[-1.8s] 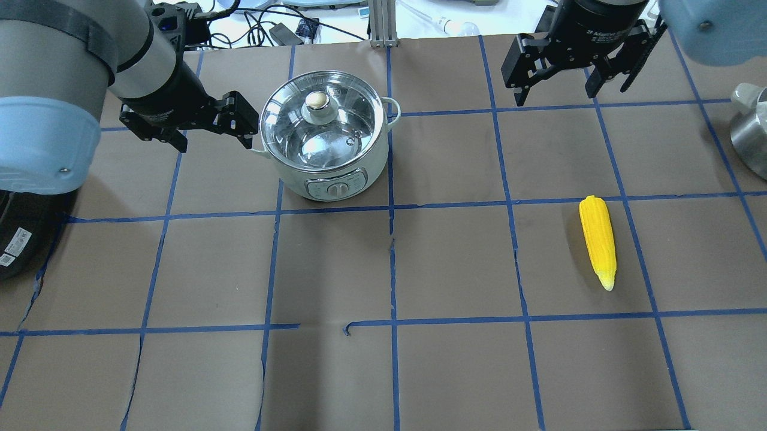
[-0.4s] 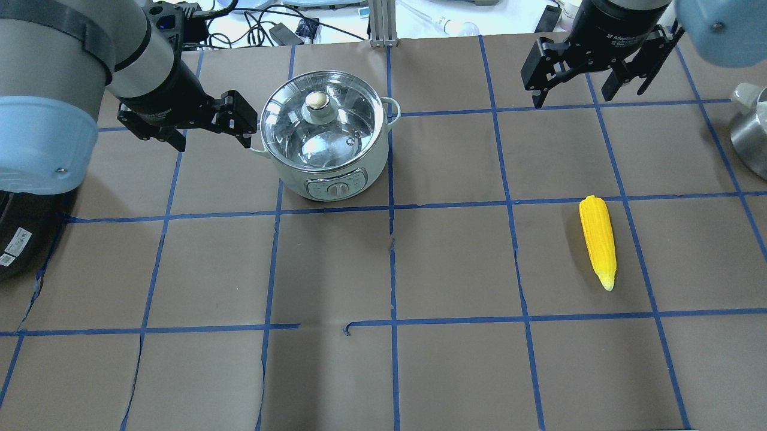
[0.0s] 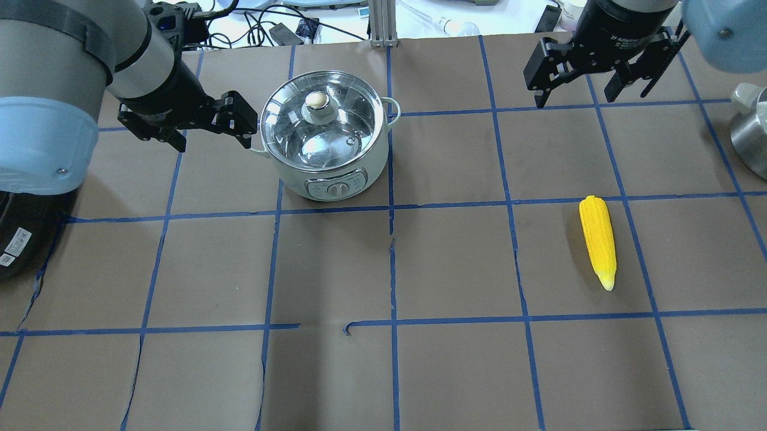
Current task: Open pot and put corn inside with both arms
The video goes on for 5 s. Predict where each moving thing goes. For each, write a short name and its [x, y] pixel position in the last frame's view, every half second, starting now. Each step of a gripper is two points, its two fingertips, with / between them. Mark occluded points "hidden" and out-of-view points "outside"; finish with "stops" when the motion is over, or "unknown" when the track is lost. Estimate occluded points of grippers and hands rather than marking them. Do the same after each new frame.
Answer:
glass pot lid: [322, 119] [322, 119] [322, 119] [322, 119] [322, 119] [322, 119] [322, 119] [320, 117] [274, 109] [205, 134] [160, 169]
yellow corn cob: [598, 242] [598, 242] [598, 242] [598, 242] [598, 242] [598, 242] [598, 242] [598, 242] [598, 242] [597, 224] [587, 185]
robot's left gripper: [188, 147]/[247, 143] [187, 143]/[247, 139] [196, 137]/[253, 135] [229, 112]/[280, 106] [277, 95]/[324, 89] [291, 102]/[337, 96] [298, 105]/[335, 101] [304, 103]/[328, 100] [268, 86]/[294, 85] [184, 111]/[211, 112] [133, 153]/[157, 155]
robot's right gripper: [540, 103]/[605, 97] [542, 99]/[607, 94] [542, 99]/[606, 95] [560, 93]/[620, 91] [587, 115]/[642, 115] [588, 142]/[640, 142] [586, 196]/[632, 199] [576, 219]/[619, 222] [576, 222]/[614, 224] [584, 216]/[604, 216] [570, 166]/[588, 165]

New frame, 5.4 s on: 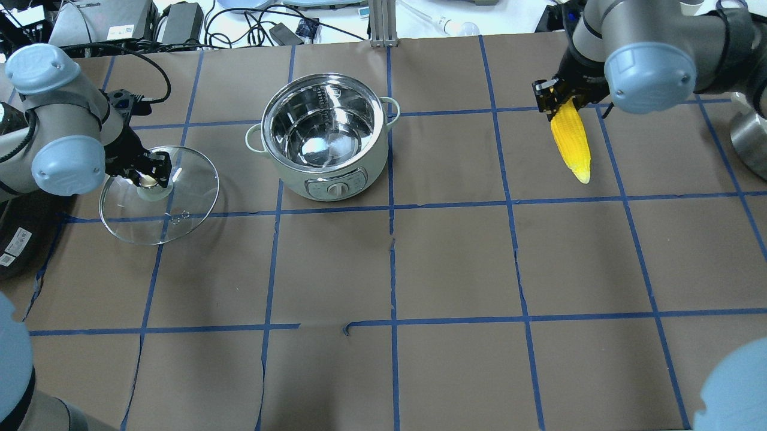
glass pot lid: [158, 195] [169, 207] stops
yellow corn cob: [570, 138] [481, 100] [394, 89] [340, 100] [322, 121] [323, 131] stops
robot's left gripper: [142, 182]/[165, 182] [149, 194]/[172, 194] [129, 181]/[171, 181] [107, 136]/[156, 136] [144, 113]/[205, 112] [163, 132]/[228, 129] [167, 134]/[230, 131] [164, 115]/[227, 111] stops
robot's right gripper: [550, 117]/[568, 115] [463, 77]/[481, 76] [387, 61]/[404, 62] [333, 74]/[350, 76] [315, 100]/[332, 101] [302, 115]/[340, 117] [302, 107]/[347, 109] [371, 82]/[422, 79] [485, 80]/[546, 73] [508, 105]/[572, 97] [507, 85]/[572, 78]

